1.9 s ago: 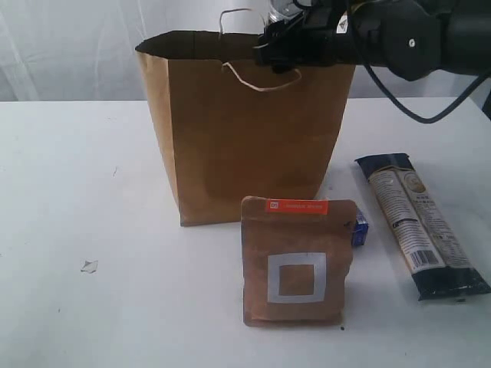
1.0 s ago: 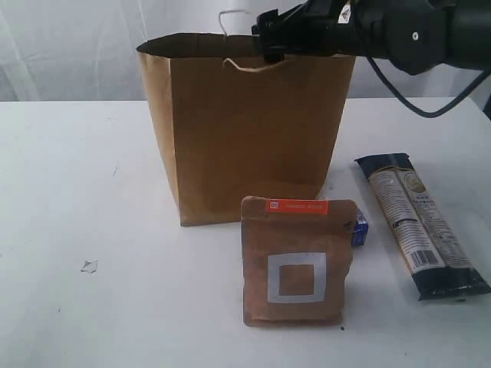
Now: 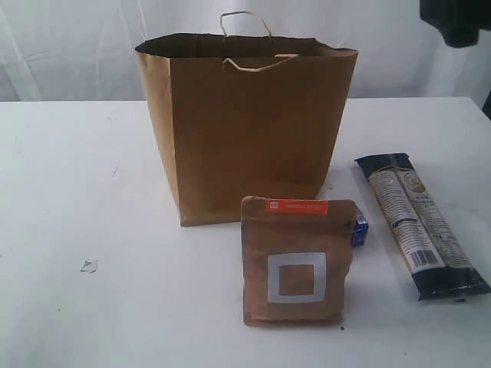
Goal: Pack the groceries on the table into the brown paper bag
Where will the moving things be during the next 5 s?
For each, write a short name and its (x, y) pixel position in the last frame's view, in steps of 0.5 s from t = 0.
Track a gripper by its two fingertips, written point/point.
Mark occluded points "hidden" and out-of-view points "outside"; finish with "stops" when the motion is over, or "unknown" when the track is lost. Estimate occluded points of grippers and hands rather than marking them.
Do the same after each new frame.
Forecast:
small blue and white carton: (346, 223) (346, 223) (346, 223) hidden hidden hidden (361, 275) (374, 280) (374, 282) (372, 270) (383, 80)
brown pouch with white square: (296, 261) (296, 261) (296, 261) (296, 261) (294, 262) (284, 264) (279, 266) (282, 267) (282, 267) (280, 267) (274, 259)
robot's right gripper: (425, 5)/outside (414, 180)/(468, 127) (371, 227)/(383, 168) (354, 239)/(353, 191) (338, 246)/(335, 200) (329, 256)/(330, 230) (340, 292)/(358, 278) (356, 286)/(383, 276) (347, 279)/(389, 263) (344, 282)/(369, 271) (358, 36)/(394, 26)

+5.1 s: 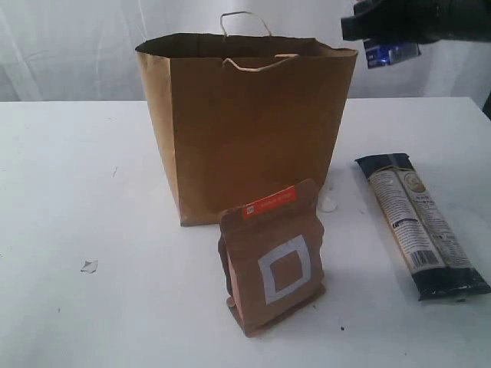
small blue and white carton: (386, 33) (351, 2) (313, 16) (306, 25) (284, 25) (263, 25) (241, 25) (213, 27) (186, 31) (176, 36) (184, 58)
robot's right gripper: (356, 14)/(392, 4) outside (292, 3)/outside (286, 21)/(315, 15) (265, 26)/(294, 19) (246, 13)/(275, 6) (219, 15)/(248, 5) (190, 15)/(220, 3) (165, 24)/(194, 11) (157, 34)/(186, 21) (145, 27)/(185, 9)

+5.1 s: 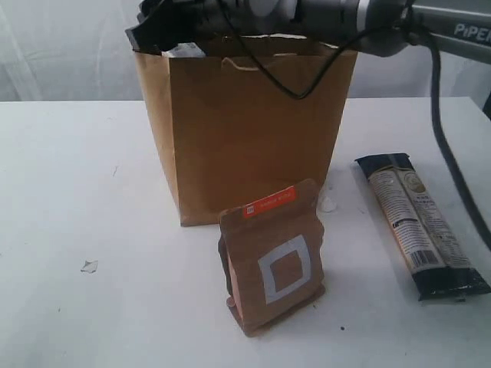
brown pouch with white square: (272, 258) (272, 258) (272, 258) (272, 258) (272, 257) (269, 256) (267, 255) (304, 177) (397, 61) (362, 31) (326, 2)
robot's right gripper: (146, 23)/(187, 6) (199, 11)/outside (309, 35)/(360, 4) (362, 199)/(360, 133) (280, 195)/(269, 142) (263, 225)/(252, 182) (259, 229)/(260, 219) (268, 161)/(269, 160) (429, 11)/(430, 10) outside outside

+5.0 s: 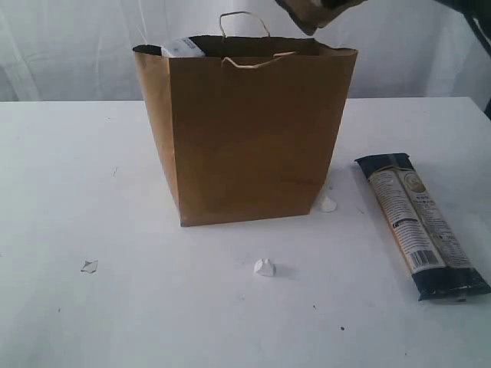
brown pouch with white square: (326, 2) (297, 5) (269, 9) (269, 21) (270, 32) (272, 35) (274, 38) (275, 47) (276, 60) stops
robot's right gripper: outside outside outside outside (286, 2)/(286, 1) (281, 11)/(281, 10) (289, 0)/outside (282, 14)/(283, 13) (270, 18)/outside outside outside

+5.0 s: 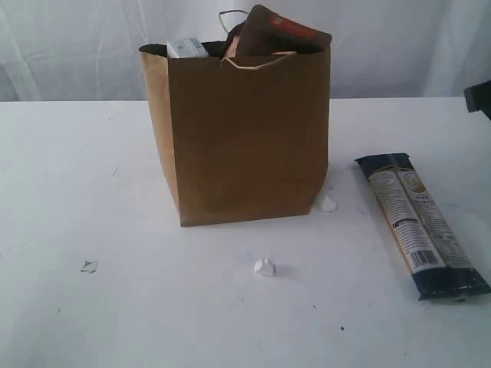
long spaghetti packet: (419, 225) (419, 225) (419, 225) (419, 225) (420, 219) (423, 205) (428, 143) (415, 45) (381, 2) (339, 2) (308, 8)
robot's right gripper: outside (446, 168)/outside (410, 186)/(466, 176) (387, 217)/(444, 207) (379, 226)/(434, 217) (384, 220)/(416, 216) (404, 126)/(431, 125) outside outside outside outside

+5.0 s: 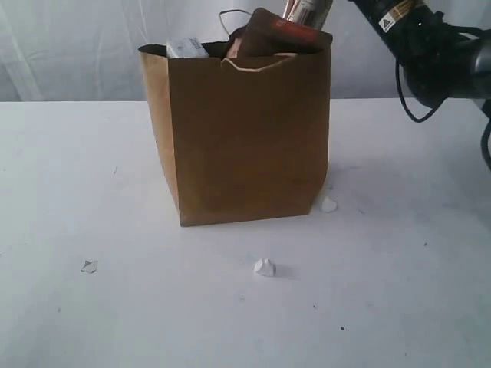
brown paper bag: (238, 131) (233, 133) (228, 136) (227, 136) (233, 136) (234, 136) (233, 138) stops
small blue and white carton: (190, 63) (182, 65) (174, 67) (173, 65) (183, 57) (183, 59) (178, 62) (176, 65) stops
brown pouch with white square: (277, 62) (270, 66) (262, 69) (258, 67) (259, 70) (264, 68) (263, 73) (264, 78) (263, 83) hidden hidden
long spaghetti packet: (308, 8) (293, 16) (278, 24) (272, 31) (274, 35) (278, 35) (285, 38) (291, 42) (297, 45) (272, 44) (238, 40)
robot's right gripper: outside outside outside outside (264, 13)/(283, 8) (273, 10)/(293, 3) (284, 6)/outside (291, 21)/(312, 12) (293, 37)/(316, 25) (279, 14)/outside (251, 29)/(274, 10)

